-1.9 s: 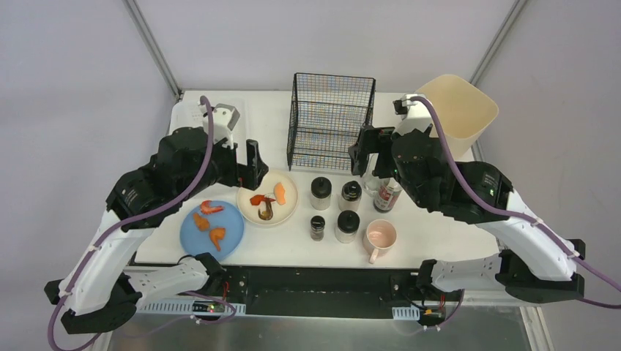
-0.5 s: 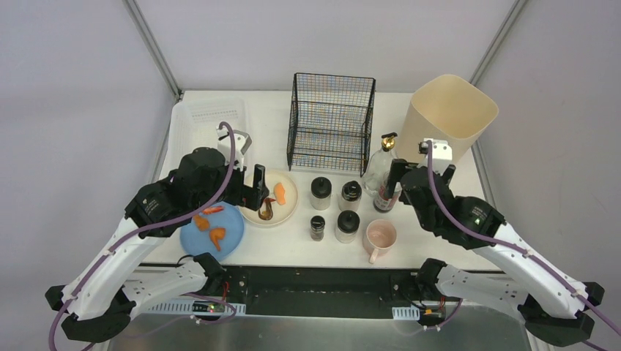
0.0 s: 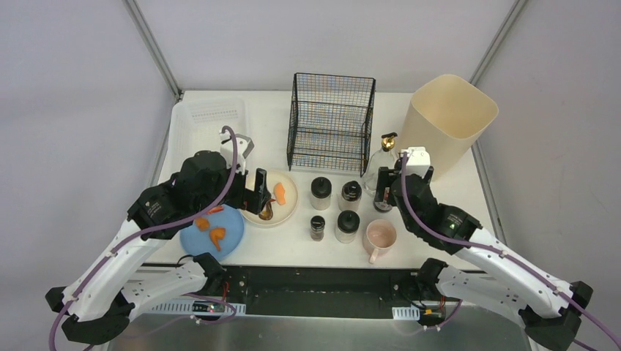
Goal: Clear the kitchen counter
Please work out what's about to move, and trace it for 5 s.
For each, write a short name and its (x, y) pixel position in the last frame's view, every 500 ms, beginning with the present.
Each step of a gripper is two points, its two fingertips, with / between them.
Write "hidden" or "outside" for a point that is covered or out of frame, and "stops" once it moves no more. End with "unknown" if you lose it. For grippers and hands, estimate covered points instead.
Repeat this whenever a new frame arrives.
red-labelled sauce bottle: (389, 191) (389, 191) (389, 191) (389, 191) (397, 193) (404, 195) hidden hidden (376, 83) (368, 77) (352, 70)
robot's right gripper: (380, 180)/(407, 179) (384, 172)/(407, 172) (388, 169)/(408, 170) (392, 167)/(405, 167) (393, 166)/(403, 167) (407, 168)/(418, 167) (432, 135)/(445, 134) (413, 84)/(426, 80) (383, 50)/(396, 46) (367, 42)/(378, 39) (352, 36)/(362, 34)

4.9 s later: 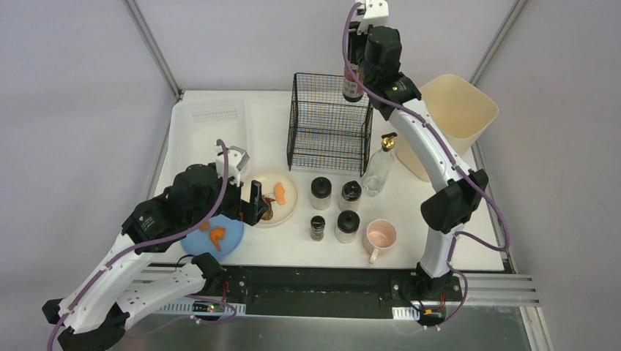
red-labelled sauce bottle: (354, 69) (341, 77) (323, 93) (316, 101) stops
robot's right gripper: (353, 36)/(364, 34) (342, 45)/(352, 44) (317, 69)/(326, 67) (313, 76)/(322, 75) (302, 81)/(322, 78) (311, 59)/(338, 57) (359, 78)/(391, 76) (396, 140)/(428, 139) (380, 175)/(409, 172) (378, 153)/(403, 153) (374, 150)/(393, 150)

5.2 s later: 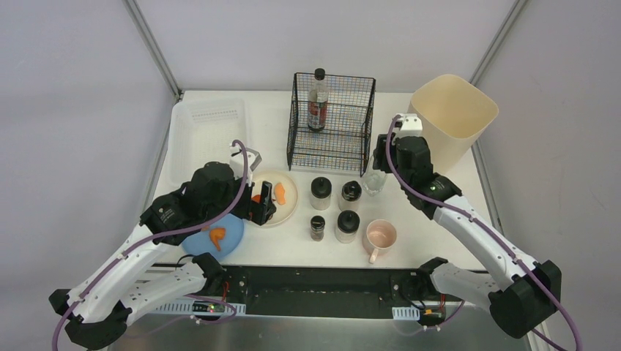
clear glass bottle with gold spout: (379, 168) (379, 166) (379, 166) (379, 165) (378, 164) (383, 158) (387, 137) (377, 99) (362, 73) hidden hidden
robot's right gripper: (375, 151)/(392, 150) (376, 147)/(390, 147) (375, 146)/(392, 145) (376, 145)/(391, 144) (378, 142)/(387, 142) (381, 144)/(390, 144) (393, 110)/(404, 110) (380, 65)/(391, 65) (368, 36)/(379, 38) (356, 38)/(366, 41) (354, 62)/(363, 64)

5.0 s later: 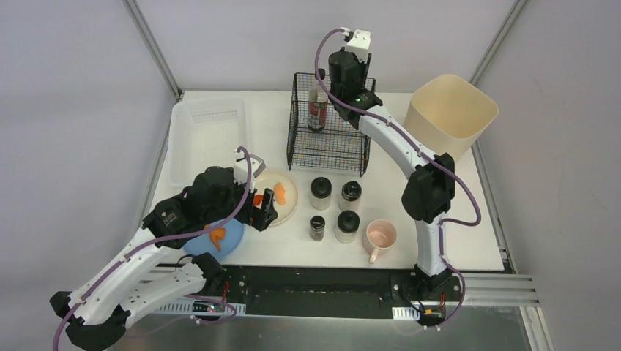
spice jar with knobbed black lid: (350, 196) (350, 196) (350, 196) (350, 196) (350, 196) (350, 196) (350, 196) (350, 196) (350, 195) (352, 187) (355, 146)
robot's left gripper: (252, 198)/(277, 213) (253, 199)/(277, 214) (252, 199)/(277, 214) (253, 199)/(277, 215) (249, 197)/(276, 208) (243, 194)/(272, 202) (240, 197)/(268, 205) stops
robot's right gripper: (354, 64)/(363, 66) (354, 76)/(362, 79) (349, 77)/(365, 82) (355, 86)/(383, 92) (365, 130)/(394, 132) (355, 188)/(382, 187) (342, 198)/(370, 195) (337, 196)/(365, 193) (340, 195)/(359, 193) (345, 186)/(365, 184) (350, 141)/(371, 140)

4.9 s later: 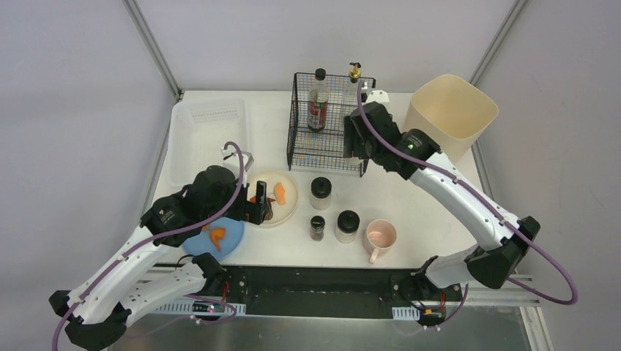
spice jar with knobbed black lid: (356, 150) (351, 119) (349, 117) (350, 129) (349, 134) stops
robot's right gripper: (349, 144)/(371, 143) (342, 111)/(363, 110) (344, 111)/(363, 111) (344, 125)/(362, 125) (343, 128)/(361, 130) (340, 127)/(361, 129) (347, 121)/(372, 123) (324, 155)/(353, 153) (305, 186)/(333, 181) (305, 191)/(333, 185) (307, 190)/(333, 186)

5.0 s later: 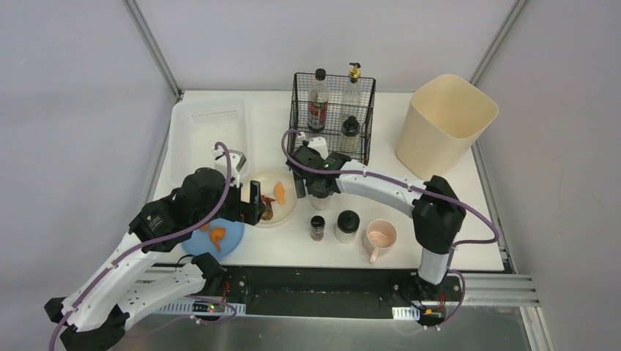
spice jar with flat black lid: (321, 193) (320, 193) (320, 185) (321, 143) (326, 113) (325, 111) (322, 114) (319, 122) (317, 129) (316, 133) (316, 134)
robot's right gripper: (307, 191)/(333, 186) (311, 194)/(330, 191) (311, 187)/(330, 183) (313, 137)/(334, 134) (318, 112)/(339, 110) (320, 109)/(340, 108) (315, 111)/(334, 110) (311, 120)/(329, 119) (309, 123)/(328, 123) (307, 122)/(329, 123) (311, 121)/(337, 121)

